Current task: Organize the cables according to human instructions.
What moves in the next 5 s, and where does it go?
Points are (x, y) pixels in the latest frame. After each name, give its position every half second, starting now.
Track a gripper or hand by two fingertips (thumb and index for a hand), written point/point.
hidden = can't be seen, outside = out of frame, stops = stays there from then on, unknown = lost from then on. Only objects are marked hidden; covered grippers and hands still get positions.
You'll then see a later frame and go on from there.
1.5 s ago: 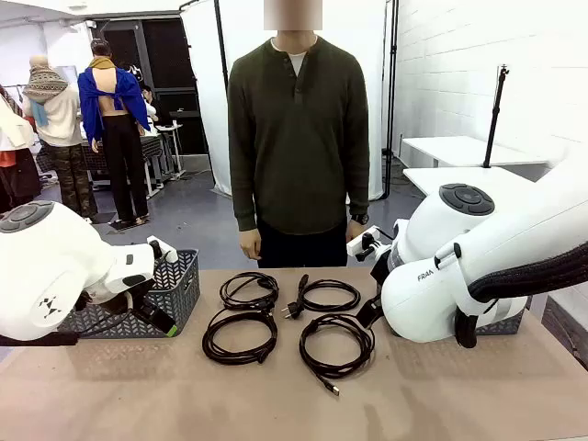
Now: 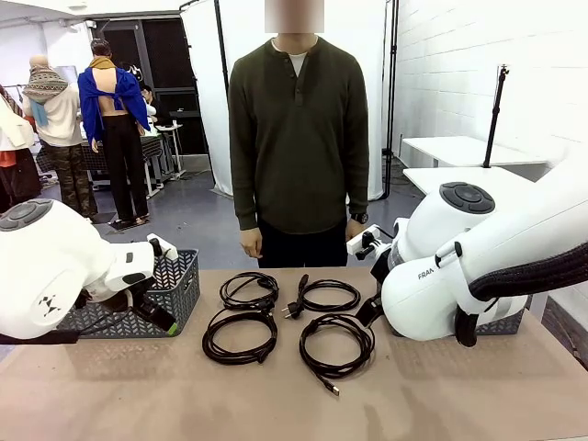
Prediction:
hand on the left: (259, 253)/(257, 258) (259, 252)/(257, 258) (259, 252)/(257, 257) (261, 252)/(259, 258) (264, 251)/(261, 258) (271, 249)/(269, 256) (279, 246)/(278, 252) (275, 247)/(274, 253) (269, 249)/(268, 255) (264, 250)/(263, 257) (260, 251)/(258, 257)
hand on the right: (347, 243)/(351, 251) (347, 244)/(351, 250) (347, 244)/(351, 250) (349, 246)/(354, 251) (366, 245)/(372, 250) (403, 238)/(419, 241) (409, 239)/(430, 242) (409, 239)/(430, 242) (407, 239)/(428, 242) (405, 238)/(427, 242) (403, 234)/(428, 243)
robot's left gripper: (171, 328)/(144, 311) (163, 301)/(138, 281) (143, 284)/(131, 259) (131, 282)/(123, 256) stops
robot's right gripper: (393, 302)/(363, 323) (396, 276)/(367, 296) (417, 254)/(395, 272) (420, 248)/(401, 267) (421, 249)/(402, 268) (422, 249)/(402, 268) (422, 249)/(402, 268) (422, 249)/(402, 268) (422, 249)/(402, 268) (422, 249)/(402, 268) (408, 247)/(384, 263)

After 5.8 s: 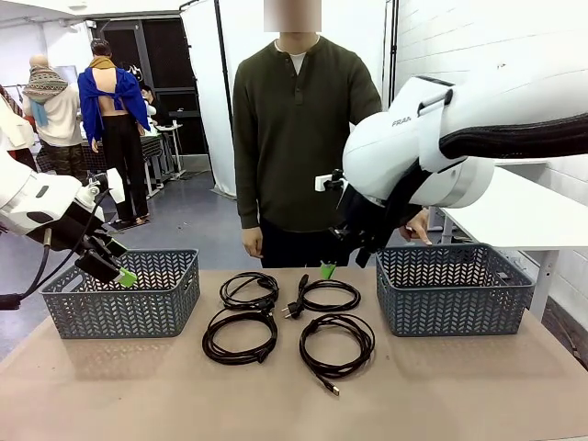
robot's right gripper: (359, 266)/(325, 275) (360, 265)/(326, 274) (360, 273)/(321, 276) (349, 291)/(308, 290) (345, 307)/(304, 307) (338, 318)/(298, 316) (338, 318)/(297, 316) (335, 324)/(295, 323) (332, 337)/(292, 336) (330, 340)/(291, 339) (334, 346)/(295, 347)

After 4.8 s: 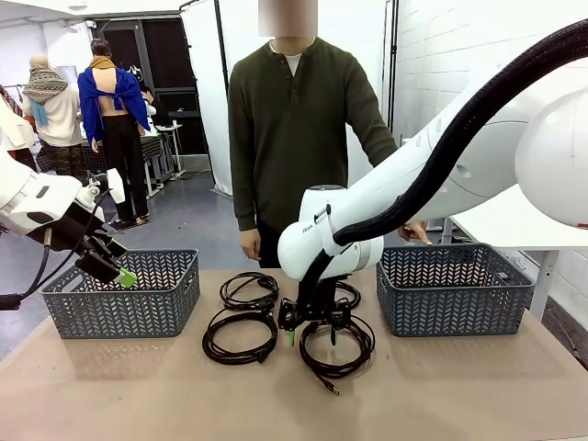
coiled black USB cable: (337, 348) (337, 348) (338, 349) (339, 350) (337, 329) (343, 295) (352, 278) (360, 271) (389, 257) (417, 242) (439, 231)
hand on the right: (406, 239)/(431, 244) (406, 239)/(431, 244) (406, 239)/(431, 244) (405, 239)/(431, 244) (405, 239)/(431, 244) (372, 242)/(385, 248) (351, 243)/(355, 249) (352, 242)/(355, 248) (350, 242)/(354, 249) stops
robot's right gripper: (332, 344)/(292, 344) (334, 348)/(298, 350) (322, 351)/(307, 352) (312, 354)/(307, 354) (302, 335)/(297, 335) (314, 311)/(310, 313) (345, 293)/(343, 296) (345, 293)/(343, 296) (377, 269)/(376, 272) (430, 249)/(431, 253) (440, 251)/(441, 254)

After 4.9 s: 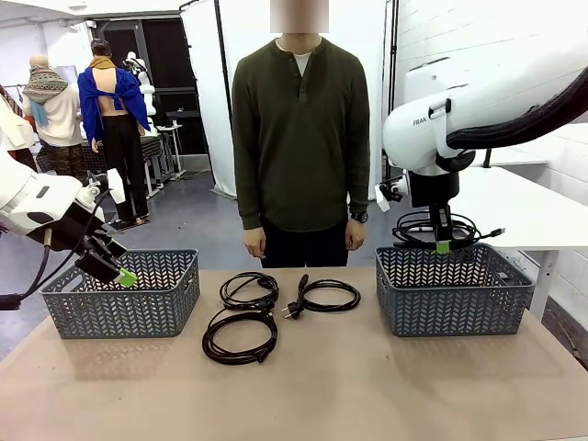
coiled black USB cable: (440, 231) (437, 231) (439, 233) (438, 240) (438, 247) (439, 254) (433, 281) (435, 298) stops
robot's right gripper: (442, 249)/(443, 253) (440, 251)/(441, 254) (443, 252)/(443, 255) (445, 258)/(446, 261) (442, 264)/(443, 267) (443, 270)/(445, 273) (440, 263)/(448, 275) (439, 251)/(450, 269) (439, 250)/(450, 268) (432, 243)/(438, 261) (412, 247)/(409, 266)

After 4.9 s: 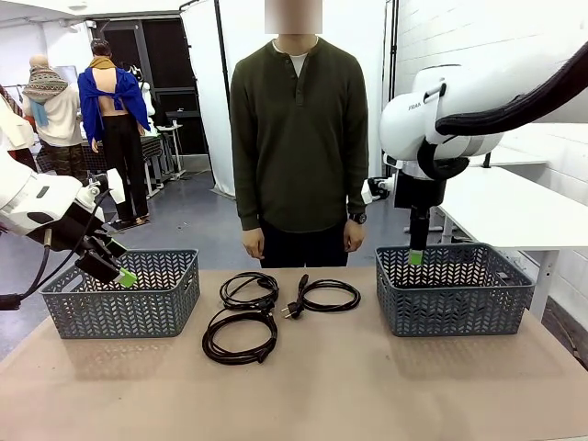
hand on the left: (263, 252)/(261, 258) (263, 252)/(261, 258) (263, 252)/(261, 259) (263, 252)/(261, 259) (265, 251)/(263, 258) (272, 248)/(271, 254) (279, 247)/(278, 254) (277, 251)/(275, 257) (267, 252)/(266, 258) (254, 250)/(254, 257) (254, 250)/(253, 256)
hand on the right: (345, 245)/(348, 252) (345, 245)/(348, 252) (354, 246)/(359, 251) (363, 246)/(370, 251) (388, 241)/(401, 246) (412, 237)/(432, 242) (417, 239)/(439, 243) (417, 239)/(439, 244) (413, 240)/(439, 244) stops
robot's right gripper: (417, 244)/(415, 264) (399, 251)/(393, 273) (391, 267)/(385, 293) (392, 266)/(386, 292) (392, 266)/(385, 292) (392, 266)/(385, 292) (392, 266)/(385, 292) (392, 266)/(385, 292) (382, 262)/(371, 285) (352, 252)/(328, 266) (341, 260)/(312, 270)

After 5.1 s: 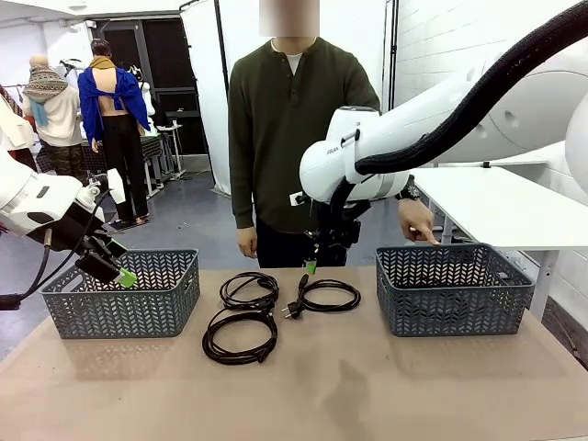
robot's right gripper: (340, 261)/(310, 272) (340, 258)/(311, 269) (339, 263)/(306, 269) (332, 270)/(297, 274) (329, 276)/(295, 278) (329, 279)/(296, 281) (329, 282)/(296, 284) (326, 288)/(293, 290) (326, 294)/(294, 295) (327, 298)/(295, 300) (323, 302)/(297, 303)

